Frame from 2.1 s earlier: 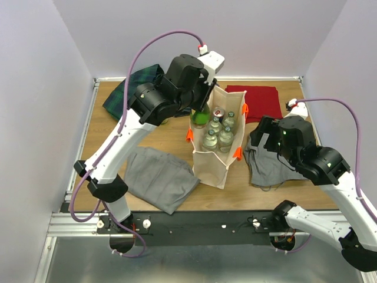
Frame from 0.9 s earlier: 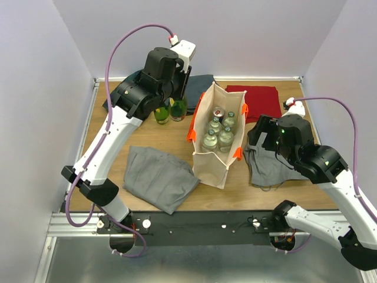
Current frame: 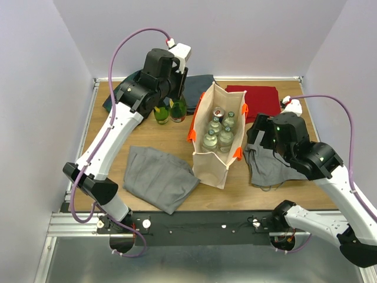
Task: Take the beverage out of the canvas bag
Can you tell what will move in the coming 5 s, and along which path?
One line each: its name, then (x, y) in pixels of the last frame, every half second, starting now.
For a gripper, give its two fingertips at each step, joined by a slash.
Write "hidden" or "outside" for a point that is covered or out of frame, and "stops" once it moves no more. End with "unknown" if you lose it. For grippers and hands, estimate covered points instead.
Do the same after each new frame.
robot's left gripper: (177, 85)/(183, 87) (181, 87)/(188, 90) (181, 88)/(187, 91) (178, 89)/(184, 91) (178, 92)/(184, 94) (177, 95)/(183, 97) (177, 98)/(183, 100) (177, 97)/(183, 99) (175, 96)/(181, 98) stops

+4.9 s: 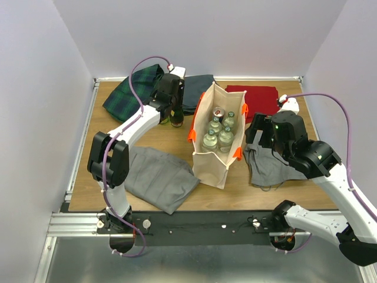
robot's left gripper: (173, 98)/(179, 99) (173, 98)/(179, 100) (171, 99)/(180, 101) (168, 96)/(182, 99) (164, 81)/(184, 86) (184, 88)/(203, 98) (203, 95)/(222, 108) (218, 104)/(235, 120) (212, 134)/(226, 145) (204, 144)/(216, 152) (203, 151)/(210, 156)
robot's right gripper: (247, 131)/(270, 133) (247, 130)/(269, 133) (247, 130)/(269, 133) (247, 130)/(269, 133) (244, 131)/(267, 133) (242, 135)/(264, 136) (242, 135)/(264, 134) (240, 140)/(262, 137) (239, 142)/(261, 139) (246, 138)/(269, 136) (247, 136)/(270, 134)

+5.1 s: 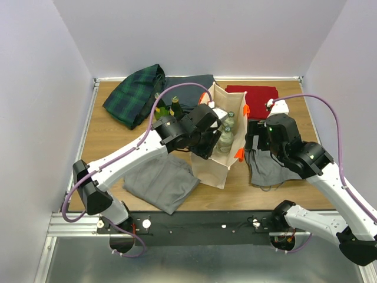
robot's left gripper: (202, 149)/(211, 155) (211, 138)/(225, 146) (207, 132)/(225, 142) (205, 127)/(223, 135) (205, 128)/(222, 136) (205, 132)/(220, 139) (208, 134)/(217, 138) (211, 135)/(214, 136) (210, 134)/(215, 136) (212, 127)/(217, 129) (212, 126)/(217, 129)

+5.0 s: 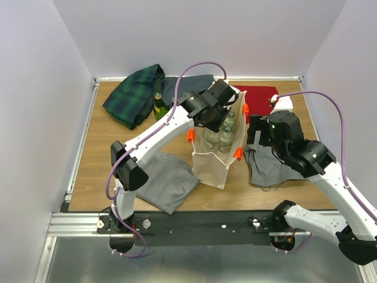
clear glass bottle: (211, 137) (210, 138) (211, 137) (210, 134) (206, 127) (203, 112) (192, 100) (181, 107) (182, 115) (189, 116) (192, 114)
robot's left gripper: (212, 126)/(217, 129) (212, 129)/(217, 132) (211, 126)/(216, 129) (208, 122)/(213, 125) (205, 114)/(210, 117) (201, 100)/(207, 103) (188, 86)/(194, 89) (177, 93)/(183, 95) (183, 97)/(189, 99) (191, 103)/(196, 105) (191, 104)/(196, 106)
robot's right gripper: (249, 130)/(273, 129) (247, 129)/(271, 128) (247, 129)/(270, 128) (244, 128)/(267, 128) (243, 128)/(266, 129) (243, 129)/(266, 129) (243, 129)/(266, 129) (243, 129)/(265, 129) (239, 130)/(261, 130) (238, 129)/(260, 129) (236, 127)/(258, 127)

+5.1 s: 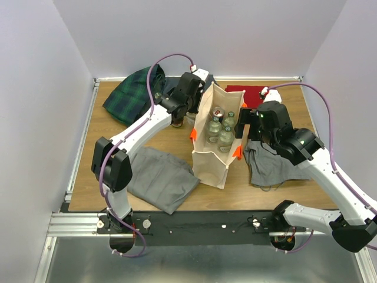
robot's left gripper: (192, 103)/(196, 105) (192, 106)/(197, 108) (191, 104)/(196, 105) (191, 104)/(195, 106) (190, 103)/(195, 105) (187, 101)/(197, 103) (185, 98)/(197, 101) (182, 90)/(198, 95) (191, 89)/(210, 97) (207, 116)/(222, 127) (205, 143)/(218, 153)
robot's right gripper: (236, 127)/(258, 127) (236, 127)/(258, 127) (236, 125)/(259, 125) (237, 125)/(259, 125) (237, 125)/(260, 125) (238, 125)/(260, 125) (238, 125)/(260, 125) (241, 125)/(263, 126) (240, 132)/(263, 133) (237, 138)/(259, 137) (236, 146)/(258, 143)

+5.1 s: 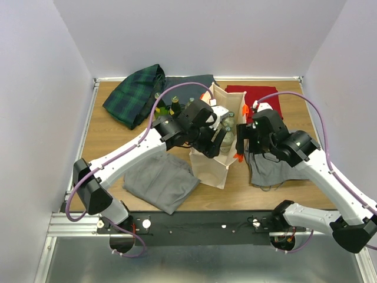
robot's left gripper: (206, 145)/(219, 154) (211, 132)/(228, 143) (218, 125)/(236, 136) (213, 129)/(231, 139) (221, 125)/(237, 133) (224, 124)/(239, 131) (223, 127)/(237, 133) (222, 129)/(236, 135) (221, 126)/(239, 133) (224, 125)/(239, 131) (224, 125)/(239, 132)
robot's right gripper: (237, 146)/(259, 143) (240, 135)/(263, 134) (246, 128)/(269, 127) (253, 124)/(278, 125) (260, 119)/(285, 121) (262, 118)/(288, 121) (265, 117)/(290, 121) (265, 117)/(291, 121) (265, 117)/(291, 121) (265, 117)/(291, 121) (269, 117)/(295, 121)

